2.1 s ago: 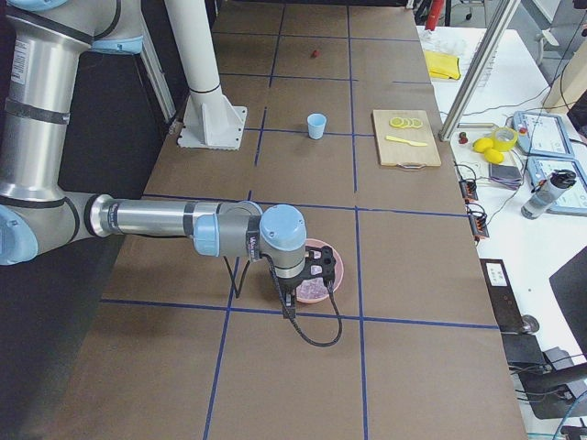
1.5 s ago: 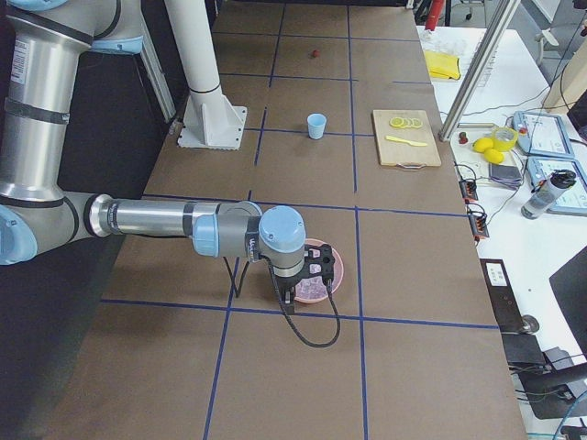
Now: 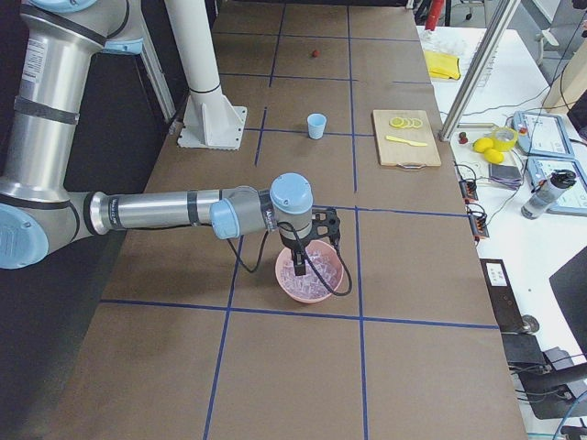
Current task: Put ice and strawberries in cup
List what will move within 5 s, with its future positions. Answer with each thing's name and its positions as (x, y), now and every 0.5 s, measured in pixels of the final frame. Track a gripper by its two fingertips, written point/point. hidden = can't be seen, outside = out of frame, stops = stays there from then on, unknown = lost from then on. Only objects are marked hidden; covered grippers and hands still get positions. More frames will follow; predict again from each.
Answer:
clear ice cube: hidden hidden (300, 269) (300, 269) (300, 269) (300, 269) (300, 269) (300, 269) (300, 268) (301, 263) (302, 238)
robot's right gripper: (297, 240)/(300, 270) (302, 231)/(301, 257) (299, 232)/(295, 256) (298, 243)/(293, 266) (302, 245)/(295, 266) (307, 244)/(299, 265) (311, 246)/(302, 267) (312, 247)/(303, 267) (312, 250)/(304, 268) (310, 256)/(306, 264) (313, 243)/(311, 248)

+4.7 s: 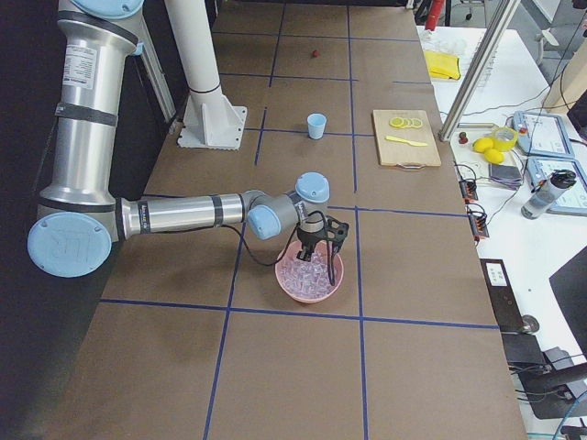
clear ice cube: (302, 260) (301, 216) (301, 172) (301, 135) (304, 120) (307, 111) (310, 116) hidden hidden hidden hidden
robot's right gripper: (310, 253)/(308, 259) (317, 222)/(315, 228) (322, 173)/(320, 179) (311, 126)/(308, 130) (313, 108)/(310, 112) (316, 111)/(313, 115) (317, 112)/(313, 118) (318, 111)/(312, 120) (321, 110)/(314, 118) (327, 110)/(315, 126) (326, 140)/(317, 159)

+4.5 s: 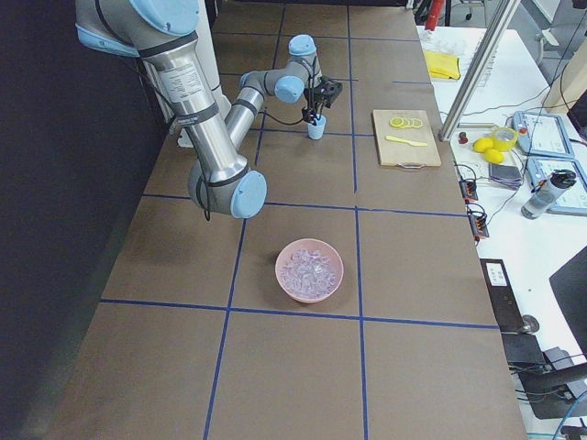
clear ice cube: (316, 291) (316, 291) (316, 291) (316, 291) (316, 291) (316, 291) (316, 291) (316, 291) (316, 290) (316, 286) (316, 271)
robot's right gripper: (327, 109)/(315, 125) (326, 137)/(317, 156) (322, 183)/(322, 206) (316, 232)/(327, 257) (307, 245)/(318, 271) (300, 255)/(310, 281) (297, 259)/(306, 285) (298, 268)/(308, 291) (302, 269)/(310, 288) (304, 271)/(309, 284) (306, 273)/(308, 279)

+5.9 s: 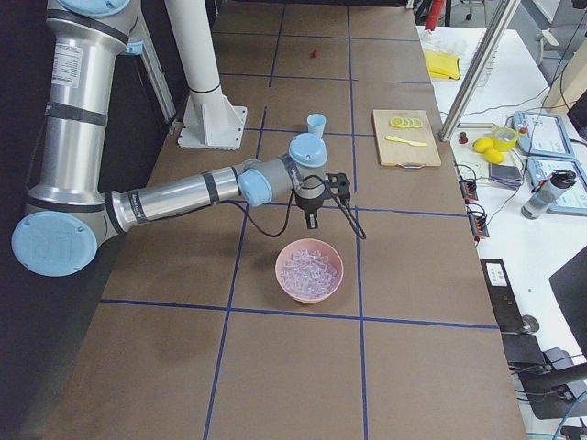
clear ice cube: (313, 227) (314, 188) (316, 148) (317, 116) hidden hidden hidden hidden hidden hidden hidden
robot's right gripper: (310, 220)/(311, 226) (315, 151)/(315, 156) (317, 117)/(315, 122) (323, 112)/(321, 116) (318, 115)/(316, 120) (320, 113)/(315, 123) (325, 108)/(318, 122) (329, 128)/(321, 147) (327, 173)/(325, 196) (326, 216)/(323, 241) (321, 243)/(316, 267)

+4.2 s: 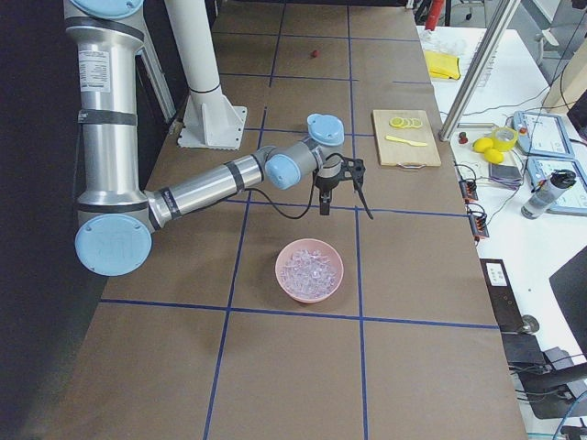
clear ice cube: (310, 283) (310, 283) (310, 283) (310, 283) (310, 283) (310, 282) (311, 280) (312, 278) (314, 274) (315, 267) (312, 212)
robot's right gripper: (326, 191)/(325, 214) (324, 230)/(320, 254) (320, 247)/(314, 271) (317, 256)/(310, 278) (316, 260)/(310, 281) (316, 263)/(311, 281) (316, 264)/(311, 279) (316, 266)/(312, 278) (315, 269)/(314, 275) (320, 260)/(319, 266) (328, 214)/(326, 220)

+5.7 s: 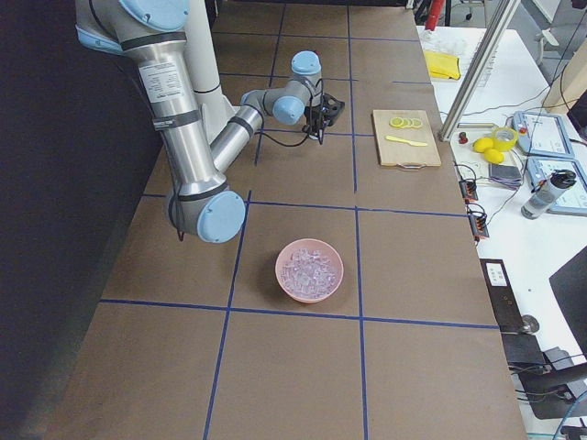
clear ice cube: (307, 134) (308, 121) (308, 108) hidden hidden hidden hidden hidden hidden hidden hidden
robot's left gripper: outside/(313, 2) outside/(313, 2) outside/(313, 2) outside/(313, 2) outside/(313, 2) outside/(314, 3) (316, 8)/(314, 14) (315, 26)/(314, 34) (315, 39)/(315, 49) (317, 47)/(316, 56) (316, 49)/(315, 58)
robot's right gripper: (321, 133)/(317, 137) (316, 110)/(313, 113) (319, 109)/(316, 112) (317, 114)/(314, 118) (318, 113)/(310, 121) (321, 114)/(310, 125) (318, 137)/(306, 155) (316, 170)/(309, 191) (316, 175)/(309, 197) stops

